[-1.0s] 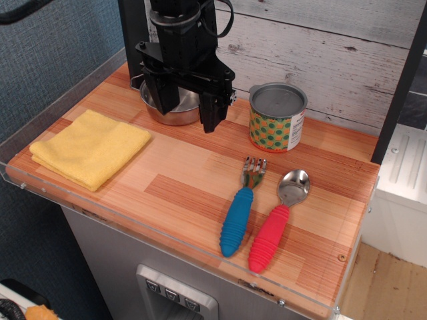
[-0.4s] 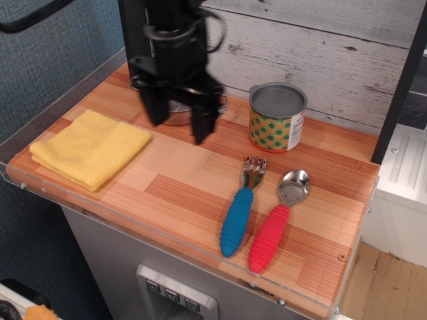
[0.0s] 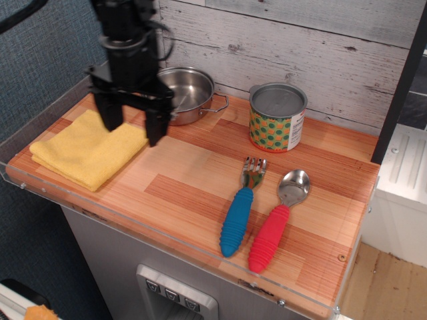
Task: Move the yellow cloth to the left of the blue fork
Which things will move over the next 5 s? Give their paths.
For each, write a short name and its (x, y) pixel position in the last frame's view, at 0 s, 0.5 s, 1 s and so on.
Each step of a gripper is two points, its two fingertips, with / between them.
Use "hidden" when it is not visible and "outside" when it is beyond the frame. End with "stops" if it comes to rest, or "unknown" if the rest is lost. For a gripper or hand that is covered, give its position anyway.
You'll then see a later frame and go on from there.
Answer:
yellow cloth: (91, 148) (91, 148) (91, 148) (91, 149) (99, 155) (116, 163) (137, 170) (158, 176) (172, 181) (173, 181) (169, 183)
black robot gripper: (113, 129)/(153, 145) (96, 132)/(111, 140) (87, 148)/(95, 151) (89, 155)/(95, 157) (97, 161)/(103, 164) (114, 168)/(121, 171) (135, 174)/(142, 176) (156, 178)/(162, 181) (170, 183)/(177, 185) (171, 183)/(179, 186) (165, 183)/(178, 188)

